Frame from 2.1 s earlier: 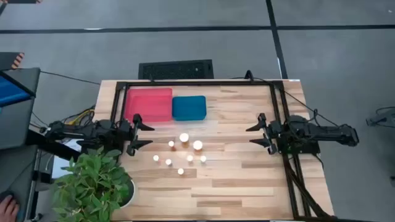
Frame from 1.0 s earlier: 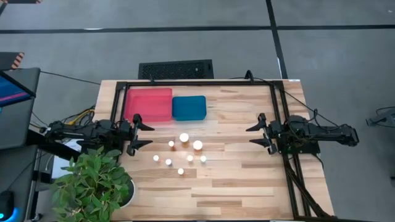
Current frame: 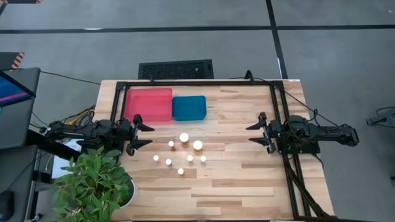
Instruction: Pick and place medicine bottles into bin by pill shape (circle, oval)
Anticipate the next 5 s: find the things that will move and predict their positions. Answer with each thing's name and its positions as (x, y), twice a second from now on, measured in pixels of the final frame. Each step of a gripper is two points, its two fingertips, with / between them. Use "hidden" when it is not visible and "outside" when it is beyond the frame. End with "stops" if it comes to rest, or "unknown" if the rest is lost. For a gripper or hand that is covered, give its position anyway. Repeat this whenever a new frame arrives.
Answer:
robot's left gripper: (155, 131)/(153, 141) (153, 121)/(153, 125) (153, 119)/(153, 123) (148, 107)/(145, 110) (167, 123)/(172, 132) (173, 140)/(175, 150) (173, 139)/(175, 149) (173, 142)/(174, 148) (173, 145)/(173, 147) (174, 144)/(174, 149) (176, 132)/(174, 143)
robot's right gripper: (249, 139)/(247, 129) (250, 133)/(247, 129) (249, 126)/(246, 124) stops

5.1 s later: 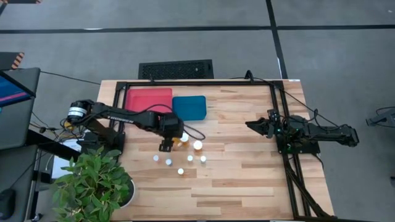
small amber pill bottle: (177, 142) (177, 142) (177, 142) (177, 142) (179, 140) (179, 136) (182, 128) (192, 112) (200, 101) stops
robot's left gripper: (176, 130)/(174, 141) (178, 132)/(173, 142) (178, 133)/(173, 142) (177, 134)/(174, 140) (176, 136)/(174, 139) (175, 135)/(174, 138) (174, 130)/(175, 133) (192, 108)/(193, 112) (197, 105)/(198, 108) (199, 102)/(200, 105) (200, 101)/(201, 105)
robot's right gripper: (247, 125)/(246, 123) (247, 125)/(246, 123) (247, 125)/(246, 124) (247, 125)/(246, 124) (247, 125)/(246, 124) (247, 125)/(246, 124) (247, 125)/(246, 123) (251, 116)/(250, 111) (239, 107)/(241, 100) (209, 108)/(209, 99) (202, 104)/(201, 94)

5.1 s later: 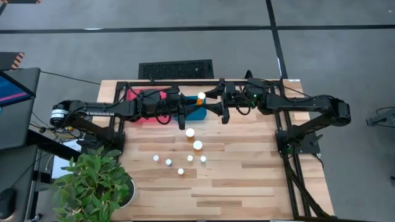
small amber pill bottle: (201, 99) (201, 98) (201, 97) (201, 97) (202, 96) (203, 94) (204, 95) (203, 107) (204, 116) (204, 118) (204, 120)
robot's left gripper: (200, 100)/(201, 104) (200, 99)/(201, 103) (200, 99)/(201, 104) (200, 99)/(201, 103) (200, 100)/(201, 104) (199, 100)/(201, 104) (192, 96)/(195, 105) (191, 97)/(193, 107) (201, 109)/(200, 121) (203, 110)/(202, 122) (204, 113)/(203, 123)
robot's right gripper: (202, 104)/(201, 94) (202, 103)/(202, 93) (202, 101)/(201, 94) (200, 102)/(200, 92) (198, 102)/(198, 96) (198, 101)/(198, 97) (202, 102)/(202, 98) (203, 114)/(202, 110) (204, 121)/(204, 117) (204, 125)/(204, 121) (204, 125)/(204, 121)

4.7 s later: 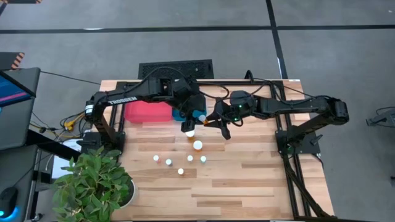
small amber pill bottle: (204, 120) (204, 120) (204, 120) (200, 115) (196, 111) hidden hidden hidden hidden hidden hidden
robot's left gripper: (204, 112)/(203, 123) (204, 115)/(203, 123) (205, 116)/(204, 121) (204, 116)/(204, 121) (196, 106)/(196, 111) (189, 101)/(190, 105) (192, 98)/(194, 102) (198, 101)/(199, 105) stops
robot's right gripper: (204, 125)/(204, 121) (204, 125)/(204, 121) (204, 125)/(204, 121) (205, 126)/(204, 120) (216, 127)/(216, 117) (247, 111)/(248, 101) (254, 106)/(255, 97) stops

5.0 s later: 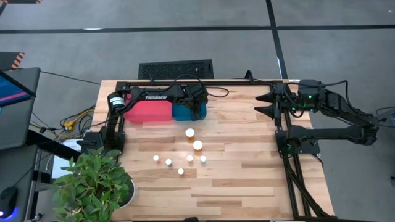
large amber pill bottle: (190, 134) (190, 134) (190, 134) (190, 134) (190, 134) (190, 134) (190, 134) (190, 134) (190, 134) (190, 134) (192, 126)
robot's left gripper: (198, 103)/(199, 108) (198, 101)/(200, 110) (197, 97)/(199, 105) (190, 106)/(192, 115) (196, 120)/(195, 130) (198, 124)/(195, 135) (194, 126)/(190, 138) (193, 128)/(190, 140) (194, 128)/(191, 137) (193, 129)/(191, 136) (195, 124)/(194, 132)

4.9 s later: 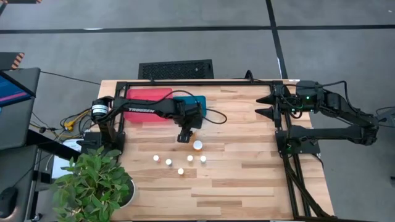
large amber pill bottle: (192, 129) (193, 113) (190, 105) (188, 103) (188, 105) (188, 105) (188, 105) (188, 105) (188, 104) hidden hidden
robot's left gripper: (194, 126)/(193, 134) (195, 110)/(195, 118) (190, 93)/(191, 101) (189, 98)/(191, 105) (189, 98)/(190, 105) (189, 100)/(190, 107) (188, 99)/(189, 107) (188, 97)/(189, 107) (188, 96)/(190, 106) (189, 100)/(190, 111) (181, 120)/(181, 132)

